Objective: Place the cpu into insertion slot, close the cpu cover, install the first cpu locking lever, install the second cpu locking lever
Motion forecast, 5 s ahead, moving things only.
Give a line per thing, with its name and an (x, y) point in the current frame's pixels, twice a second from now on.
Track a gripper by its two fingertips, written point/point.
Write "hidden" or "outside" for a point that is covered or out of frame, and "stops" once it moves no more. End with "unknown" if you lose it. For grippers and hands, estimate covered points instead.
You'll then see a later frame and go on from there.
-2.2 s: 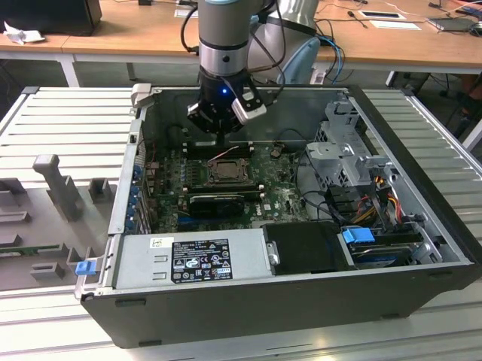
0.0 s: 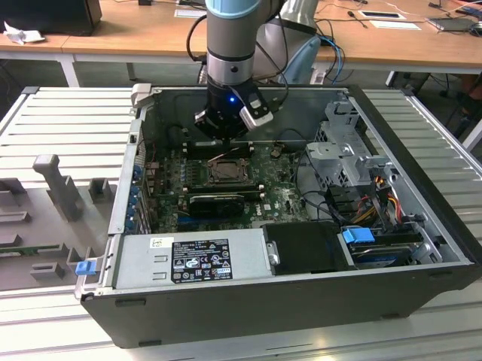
gripper: (225, 152)/(225, 152) (228, 151)/(227, 151) (228, 151)/(228, 151) (229, 152)/(229, 152) (229, 153)/(229, 153) (231, 154)/(230, 154) (233, 155)/(233, 155) stops

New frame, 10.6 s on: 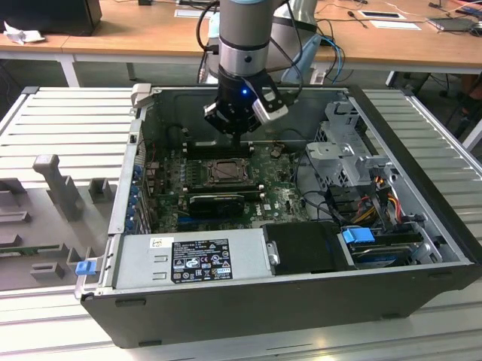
gripper: (236, 147)/(235, 147) (236, 149)/(236, 149) (236, 150)/(236, 150) (237, 147)/(236, 147) (237, 150)/(237, 150) (238, 154)/(237, 154) (238, 156)/(237, 156) (238, 158)/(238, 158) (238, 160)/(238, 160) (238, 165)/(238, 165) (238, 171)/(237, 171)

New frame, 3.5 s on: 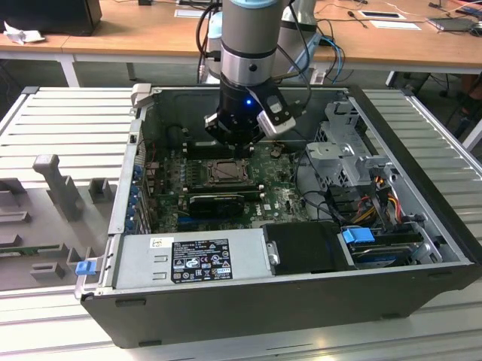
metal CPU locking lever: (229, 175) (229, 175) (229, 175) (229, 175) (229, 176) (228, 178) (228, 181) (227, 183) stops
gripper: (238, 158)/(238, 158) (238, 160)/(238, 160) (238, 165)/(238, 165) (238, 171)/(237, 171) (229, 174)/(228, 174) (222, 175)/(222, 175) (220, 179)/(219, 179) (217, 184)/(217, 184) (211, 185)/(211, 185) (209, 184)/(208, 184) (208, 183)/(207, 183)

